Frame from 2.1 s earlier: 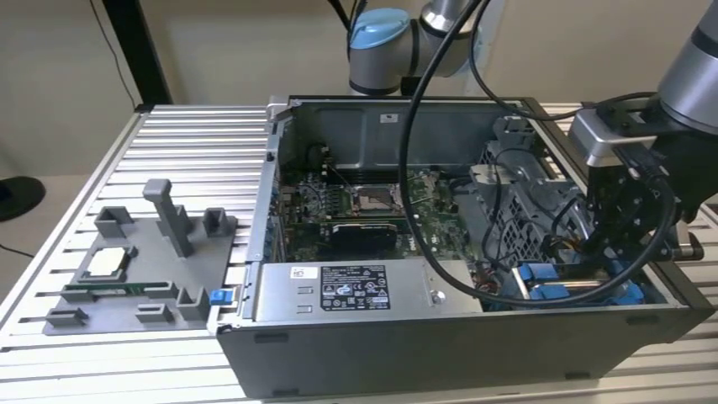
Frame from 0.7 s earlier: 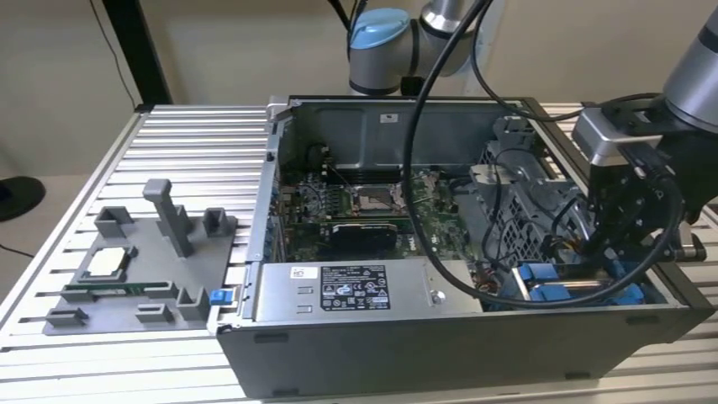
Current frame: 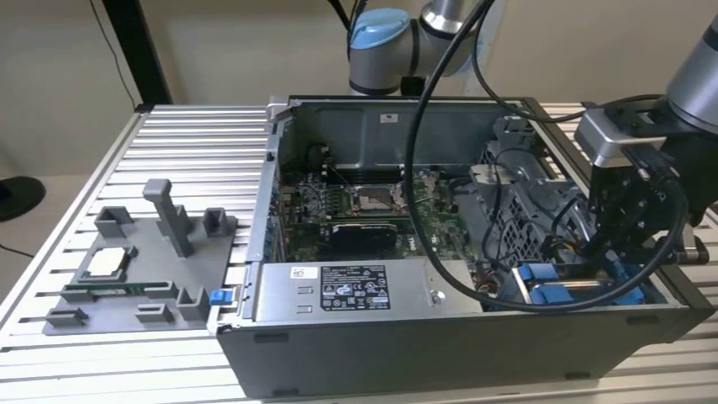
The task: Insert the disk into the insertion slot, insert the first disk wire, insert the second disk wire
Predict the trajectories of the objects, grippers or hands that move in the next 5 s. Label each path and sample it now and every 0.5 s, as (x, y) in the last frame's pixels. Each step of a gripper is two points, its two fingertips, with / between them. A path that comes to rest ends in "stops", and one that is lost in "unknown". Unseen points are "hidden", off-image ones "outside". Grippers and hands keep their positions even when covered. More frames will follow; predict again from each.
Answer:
gripper: (595, 257)/(595, 257) (595, 257)/(595, 257) (594, 256)/(594, 256) (594, 255)/(594, 255) (593, 256)/(593, 256) (592, 258)/(592, 258) (590, 260)/(590, 260) (589, 261)/(589, 261) (576, 223)/(617, 289) (581, 215)/(624, 281) (589, 203)/(634, 270)

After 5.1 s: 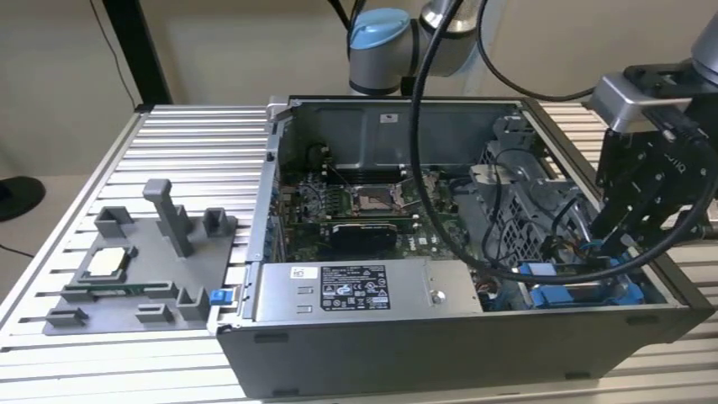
gripper: (590, 201)/(635, 268) (587, 194)/(632, 258) (591, 188)/(635, 250) (595, 186)/(640, 245) (593, 186)/(638, 242) (590, 186)/(635, 240) (592, 190)/(639, 242) (592, 194)/(641, 245) (592, 195)/(641, 246) (586, 196)/(634, 247) (586, 194)/(633, 245)

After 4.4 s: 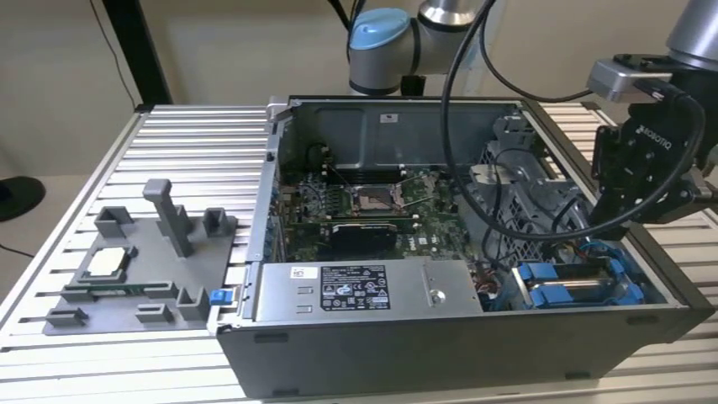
gripper: (586, 196)/(634, 247) (586, 194)/(633, 245) (589, 194)/(636, 245) (589, 194)/(637, 245) (589, 194)/(636, 245) (588, 195)/(635, 246) (601, 223)/(607, 229) (603, 227)/(603, 227) (602, 226)/(602, 226) (597, 226)/(597, 226) (593, 227)/(593, 227)

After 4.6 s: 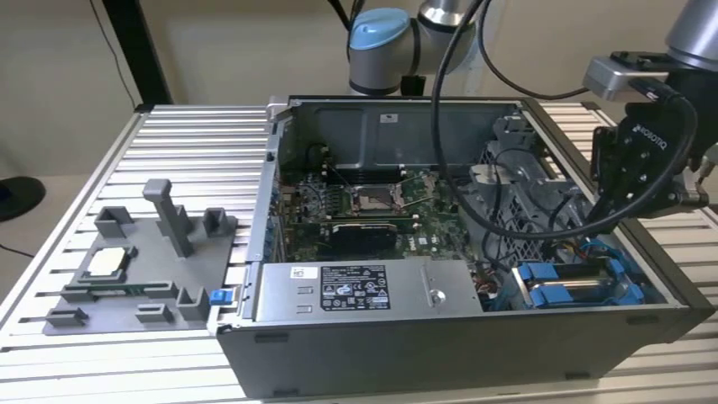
gripper: (597, 226)/(597, 226) (592, 228)/(592, 228) (589, 232)/(589, 232) (585, 237)/(585, 237) (582, 242)/(582, 242) (582, 244)/(582, 244) (581, 240)/(581, 240) (582, 244)/(582, 244) stops

